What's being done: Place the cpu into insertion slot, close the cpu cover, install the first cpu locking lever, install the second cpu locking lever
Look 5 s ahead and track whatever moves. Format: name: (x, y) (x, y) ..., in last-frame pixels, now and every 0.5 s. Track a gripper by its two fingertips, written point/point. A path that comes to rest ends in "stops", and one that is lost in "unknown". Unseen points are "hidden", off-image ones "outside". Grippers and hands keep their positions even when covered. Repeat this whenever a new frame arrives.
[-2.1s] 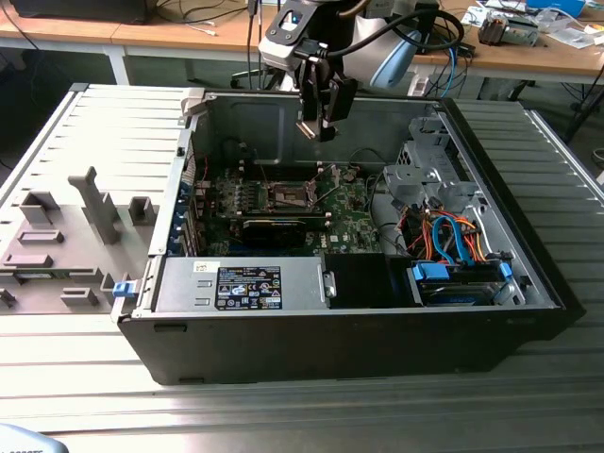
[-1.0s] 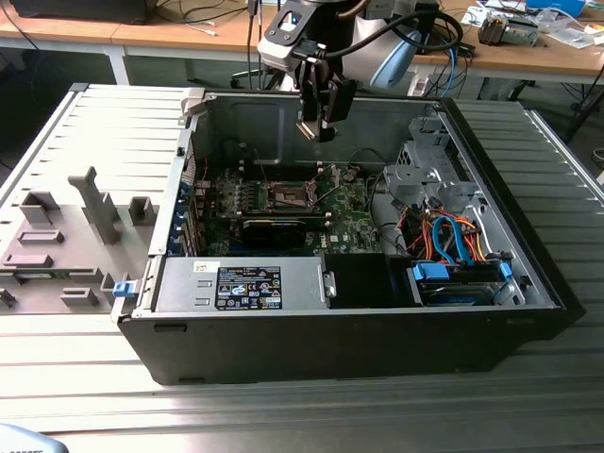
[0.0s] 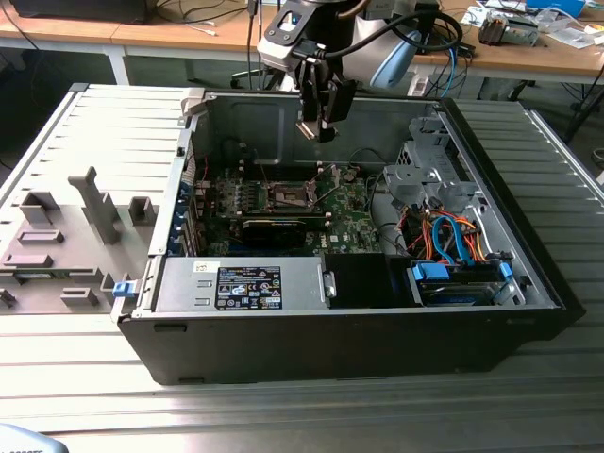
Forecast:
square cpu chip: (316, 130) (316, 137) (315, 142) stops
gripper: (324, 144)/(310, 128) (322, 151)/(310, 135) (321, 155)/(310, 139) stops

